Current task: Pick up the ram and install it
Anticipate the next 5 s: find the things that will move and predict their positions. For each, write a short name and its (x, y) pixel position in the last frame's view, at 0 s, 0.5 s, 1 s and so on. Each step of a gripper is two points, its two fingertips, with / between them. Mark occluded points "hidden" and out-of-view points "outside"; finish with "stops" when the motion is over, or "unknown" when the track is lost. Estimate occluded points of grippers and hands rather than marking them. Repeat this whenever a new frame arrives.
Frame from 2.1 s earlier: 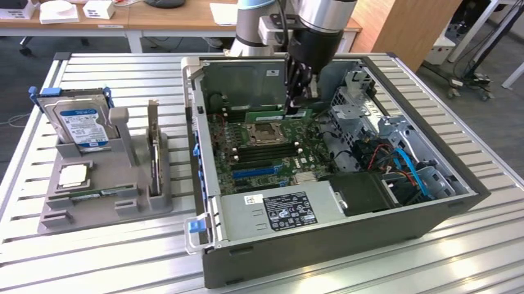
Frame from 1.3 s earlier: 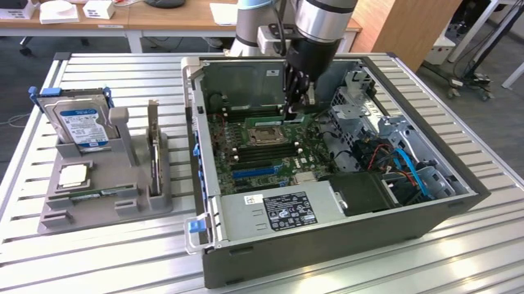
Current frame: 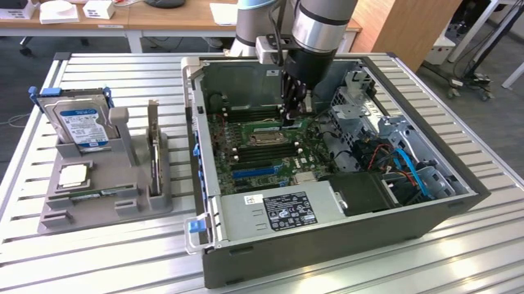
green RAM stick: (274, 127) (274, 128) (274, 129) (273, 132) (273, 132) (273, 134) (272, 135) (272, 137) stops
gripper: (286, 124)/(286, 124) (285, 124)/(286, 125) (285, 126)/(285, 126) (284, 129)/(284, 129) (284, 129)/(284, 130) (284, 130)/(284, 130) (284, 132)/(284, 133) (283, 134)/(283, 134) stops

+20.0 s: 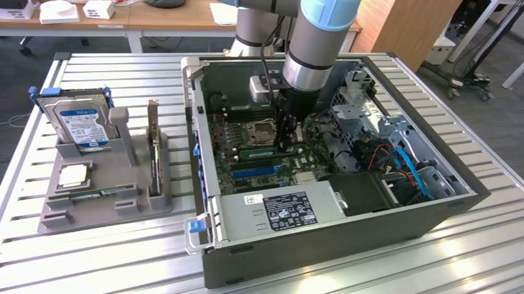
gripper: (278, 146)/(280, 150) (278, 145)/(280, 151) (279, 143)/(281, 148) (280, 139)/(282, 145) (281, 135)/(283, 141) (282, 132)/(284, 138) (282, 130)/(285, 135) stops

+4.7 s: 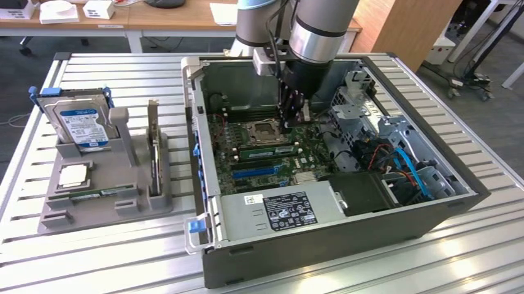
gripper: (283, 129)/(285, 134) (284, 131)/(284, 131) (284, 131)/(284, 131) (286, 131)/(286, 131) (293, 130)/(293, 130) (299, 130)/(299, 130) (302, 130)/(302, 130) (303, 129)/(303, 130) (302, 131)/(302, 131) stops

